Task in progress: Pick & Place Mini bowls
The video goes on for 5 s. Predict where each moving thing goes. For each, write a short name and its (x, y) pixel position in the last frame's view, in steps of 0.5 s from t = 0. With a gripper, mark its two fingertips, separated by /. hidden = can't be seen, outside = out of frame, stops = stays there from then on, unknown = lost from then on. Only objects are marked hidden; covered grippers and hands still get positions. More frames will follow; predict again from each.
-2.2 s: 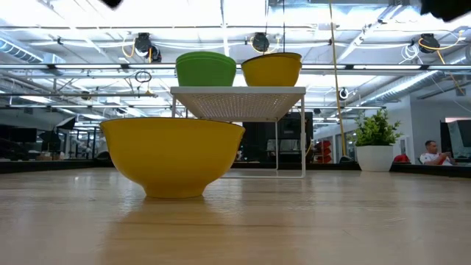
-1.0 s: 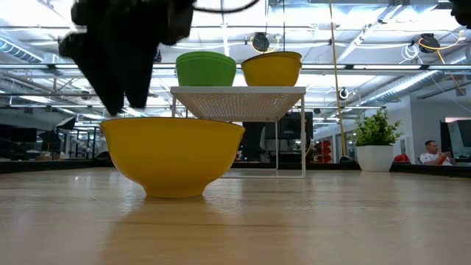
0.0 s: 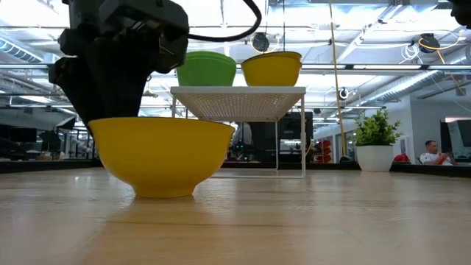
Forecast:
yellow bowl with patterned interior: (162, 155) (157, 154) (179, 126) (227, 52) (250, 6) (254, 1) (257, 2) (261, 2) (268, 3) stops
robot's left gripper: (111, 145)/(131, 139) (118, 143)/(121, 142) (151, 122)/(151, 122) (194, 38)/(194, 38) outside outside outside outside outside outside outside

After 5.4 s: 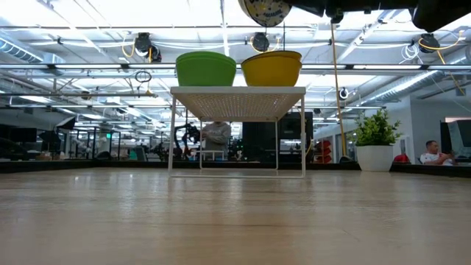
robot's left gripper: outside outside outside (115, 31)/(98, 7) (112, 53)/(96, 31) stops
robot's right gripper: outside outside outside outside outside outside outside outside outside outside (266, 8)/(266, 8)

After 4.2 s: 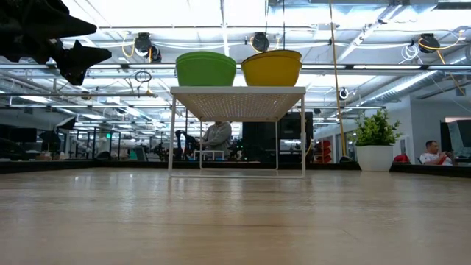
yellow bowl with patterned interior: hidden (256, 1) (260, 18) (271, 31) (267, 40) (267, 47) (268, 54) (269, 60) (269, 62) (269, 62) (268, 66)
robot's right gripper: outside outside (269, 25)/(269, 25) (284, 39)/(284, 39) (281, 46)/(281, 46) (282, 50)/(282, 50) (286, 55)/(286, 55) (287, 64)/(287, 64) (282, 70)/(284, 71) (270, 66)/(277, 72) (262, 61)/(270, 68)

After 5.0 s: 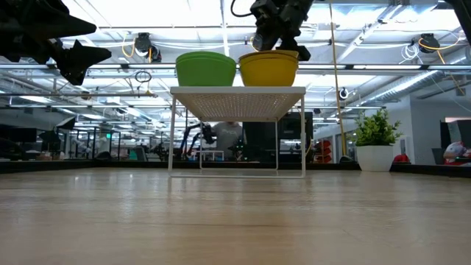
robot's right gripper: (262, 61)/(270, 68) (252, 59)/(259, 66) (226, 31)/(228, 35) (264, 62)/(264, 62) (268, 86)/(268, 86) (266, 70)/(266, 70) (270, 65)/(270, 65) (269, 64)/(269, 64) (284, 33)/(284, 33) (312, 48)/(312, 48) (357, 69)/(357, 69)

